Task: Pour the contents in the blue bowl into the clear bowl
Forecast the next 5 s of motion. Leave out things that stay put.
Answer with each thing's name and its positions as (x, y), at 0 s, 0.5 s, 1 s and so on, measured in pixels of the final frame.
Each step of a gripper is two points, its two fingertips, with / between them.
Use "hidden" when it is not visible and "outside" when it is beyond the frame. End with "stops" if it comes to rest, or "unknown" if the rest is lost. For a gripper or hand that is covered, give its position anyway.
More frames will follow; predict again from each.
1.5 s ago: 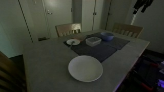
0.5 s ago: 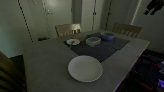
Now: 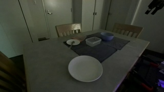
gripper: (152, 14)/(147, 14) (156, 12)/(152, 12) (145, 11)/(143, 11) (142, 12)/(140, 12) (142, 12)/(140, 12) (137, 13)/(134, 14) (128, 21)/(124, 22) (127, 24)/(122, 25) (124, 21)/(119, 22) (119, 25)/(115, 26) (118, 31)/(114, 31)

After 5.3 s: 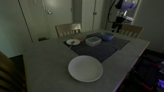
blue bowl: (107, 37) (107, 37) (107, 37) (108, 37) (107, 35) (106, 32) (107, 29) (108, 30) (107, 30) (103, 31) (98, 30)
small brown food pieces: hidden hidden hidden hidden hidden hidden hidden hidden (106, 33) (102, 34) (98, 34)
gripper: (117, 33)/(113, 32) (116, 34)/(111, 34) (114, 35)/(112, 35) (113, 35)/(113, 35) (112, 35)/(112, 35) (110, 29)/(110, 29) (111, 25)/(111, 25) (113, 26)/(113, 26) (112, 25)/(112, 25) (108, 25)/(108, 25) (103, 25)/(103, 25)

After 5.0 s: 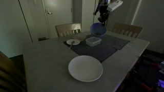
blue bowl: (98, 30) (97, 30) (95, 30) (94, 30) (94, 30) (94, 29) (95, 28) (94, 26) (94, 24) stops
small brown food pieces: (98, 34) (96, 34) (94, 35) (94, 35) (93, 35) (93, 35) (93, 34) (93, 31) (93, 30) stops
gripper: (103, 25)/(103, 25) (101, 25)/(101, 25) (100, 24)/(99, 24) (99, 26)/(99, 26) (99, 26)/(99, 27) (100, 25)/(100, 25) (101, 24)/(101, 24) (102, 23)/(101, 23) (102, 21)/(101, 21) stops

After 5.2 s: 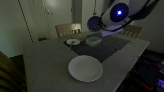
blue bowl: (95, 24) (95, 25) (96, 23) (98, 14) (98, 14) (101, 14) (103, 14) (106, 14) (106, 19) (105, 25) (104, 31)
small brown food pieces: (93, 30) (93, 31) (94, 38) (93, 41) stops
gripper: (102, 23)/(102, 23) (103, 24)/(103, 24) (104, 22)/(103, 23) (107, 12)/(106, 12) (106, 13)/(106, 13) (107, 12)/(107, 12) (110, 12)/(110, 12) (114, 11)/(113, 11) (113, 17)/(112, 17) (112, 24)/(111, 24) (110, 31)/(109, 31)

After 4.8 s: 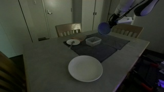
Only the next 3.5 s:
blue bowl: (104, 29) (104, 34) (106, 32) (105, 32) (104, 32) stops
gripper: (110, 28)/(110, 28) (109, 35)/(109, 35) (111, 30)/(111, 31) (110, 30)/(110, 30) (110, 30)/(110, 30) (112, 27)/(108, 27) (114, 20)/(107, 21) (115, 11)/(107, 13)

